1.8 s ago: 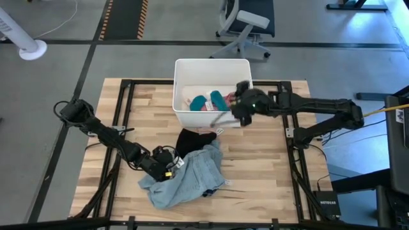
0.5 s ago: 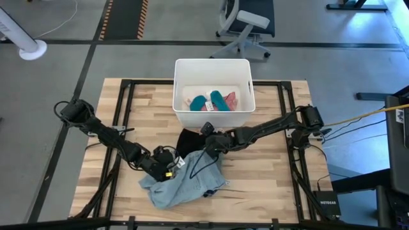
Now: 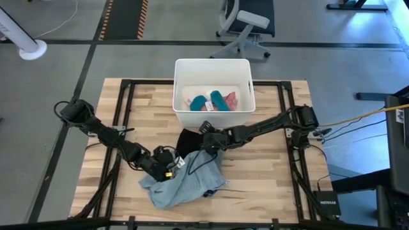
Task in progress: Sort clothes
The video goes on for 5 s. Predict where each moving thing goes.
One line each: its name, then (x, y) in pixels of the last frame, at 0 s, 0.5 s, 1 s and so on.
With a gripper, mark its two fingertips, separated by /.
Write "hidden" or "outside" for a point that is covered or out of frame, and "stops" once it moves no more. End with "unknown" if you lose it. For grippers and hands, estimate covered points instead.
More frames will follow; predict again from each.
black shorts: (193, 142) (195, 142) (212, 145) (219, 148) (224, 153) (229, 157) (234, 169) (235, 175) (236, 177) (235, 177) (237, 169)
light blue denim garment: (187, 177) (187, 177) (187, 177) (183, 173) (177, 169) (172, 164) stops
robot's left gripper: (174, 164)/(175, 171) (173, 164)/(175, 171) (174, 164)/(175, 171) (167, 160)/(169, 167) (161, 143)/(163, 151) (177, 137)/(179, 147) (197, 143)/(198, 152) (204, 133)/(204, 142) (204, 134)/(204, 143) (204, 132)/(204, 141) (204, 130)/(204, 140)
robot's right gripper: (207, 134)/(206, 133) (211, 132)/(211, 132) (227, 133)/(227, 132) (239, 131)/(239, 131) (239, 132)/(239, 132) (242, 140)/(242, 139) (247, 160)/(246, 160) (252, 189)/(248, 181) (243, 170)/(242, 161) (242, 173)/(241, 165) (248, 163)/(248, 162)

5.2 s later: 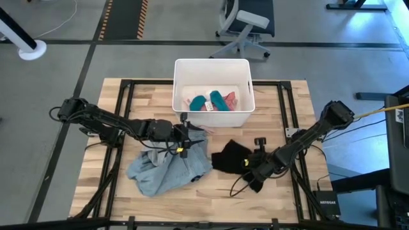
black shorts: (238, 164) (233, 158) (229, 158) (227, 160) (226, 156) (225, 153) (223, 152) (222, 151) (221, 151) (220, 153) (218, 155)
robot's left gripper: (204, 130)/(204, 139) (203, 129)/(204, 139) (204, 143)/(201, 152) (204, 138)/(202, 147) (204, 146)/(201, 155) (206, 146)/(202, 155) (209, 140)/(207, 149) (209, 148)/(204, 157) (211, 141)/(208, 151) (209, 147)/(209, 148) (200, 142)/(199, 142)
robot's right gripper: (252, 155)/(252, 154) (244, 148)/(244, 147) (239, 152)/(239, 151) (232, 154)/(231, 154) (231, 148)/(231, 147) (229, 142)/(229, 141) (227, 142)/(227, 142) (226, 141)/(226, 140) (227, 140)/(226, 140) (228, 141)/(227, 140) (239, 150)/(239, 149)

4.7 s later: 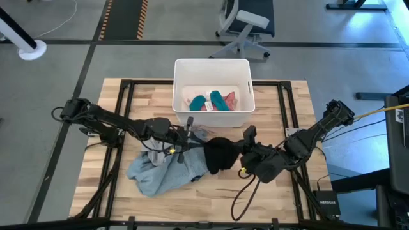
black shorts: (220, 154) (216, 156) (213, 159) (212, 161) (212, 163) (210, 164) stops
robot's left gripper: (207, 144)/(207, 144) (199, 143)/(199, 143) (199, 143)/(199, 143) (197, 157)/(197, 157) stops
robot's right gripper: (233, 146)/(233, 145) (234, 151)/(234, 149) (237, 148)/(236, 140) (227, 147)/(226, 139) (209, 149)/(207, 143) (223, 175)/(219, 169) (223, 144)/(219, 139) (216, 173)/(213, 169) (223, 175)/(220, 171) (221, 182)/(218, 177) (223, 183)/(217, 175)

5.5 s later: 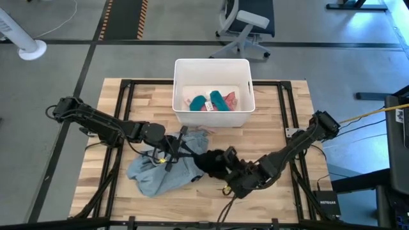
black shorts: (213, 163) (220, 151) (225, 149) (222, 145) (222, 151) (228, 169) (233, 165) (233, 161) stops
robot's left gripper: (198, 154)/(197, 155) (202, 143)/(202, 144) (209, 131)/(209, 132) (208, 124)/(208, 125) (208, 139)/(208, 140) (203, 164)/(203, 165) (216, 141)/(216, 142) (219, 136)/(219, 136) stops
robot's right gripper: (225, 164)/(225, 164) (240, 146)/(240, 145) (245, 148)/(245, 148) (233, 137)/(233, 136) (239, 150)/(239, 149) (251, 179)/(251, 178) (257, 153)/(257, 152) (258, 146)/(258, 144) (261, 154)/(259, 146) (262, 158)/(259, 152) (256, 160)/(253, 156)

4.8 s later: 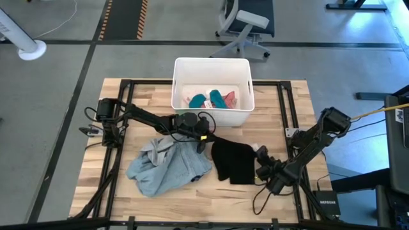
black shorts: (234, 161) (233, 160) (233, 159) (233, 158) (233, 158) (233, 158) (231, 156) (225, 156) (223, 155) (222, 159) (222, 162)
robot's left gripper: (218, 136)/(218, 136) (218, 136)/(218, 136) (218, 136)/(218, 136) (218, 136)/(218, 137) (218, 136)/(218, 137) (218, 136)/(218, 137) (220, 136)/(220, 136) (219, 136)/(219, 137) (219, 140)/(219, 141) (218, 150)/(218, 151) (219, 153)/(219, 153)
robot's right gripper: (258, 160)/(255, 155) (255, 163)/(252, 159) (254, 156)/(252, 152) (255, 165)/(251, 160) (252, 164)/(249, 159) (253, 160)/(253, 160) (244, 159)/(244, 159) (222, 145)/(222, 144) (226, 150)/(225, 141) (220, 154)/(218, 145) (218, 153)/(217, 150)

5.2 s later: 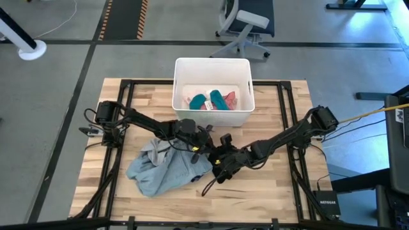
black shorts: (222, 162) (221, 154) (219, 146) (213, 112) (216, 89) (220, 95) (223, 100) (225, 103) stops
robot's left gripper: (219, 151)/(219, 152) (219, 146)/(218, 149) (204, 139)/(201, 146) (199, 145)/(197, 151) (199, 145)/(197, 151) (199, 145)/(197, 151) (199, 145)/(197, 151) (200, 142)/(198, 148) (203, 137)/(202, 143) (195, 129)/(195, 136) (169, 130)/(171, 135)
robot's right gripper: (218, 152)/(218, 152) (221, 156)/(221, 156) (223, 143)/(223, 142) (219, 91)/(219, 90) (218, 71)/(218, 69) (231, 92)/(230, 82) (236, 105)/(233, 95) (229, 144)/(225, 135) (233, 155)/(231, 148) stops

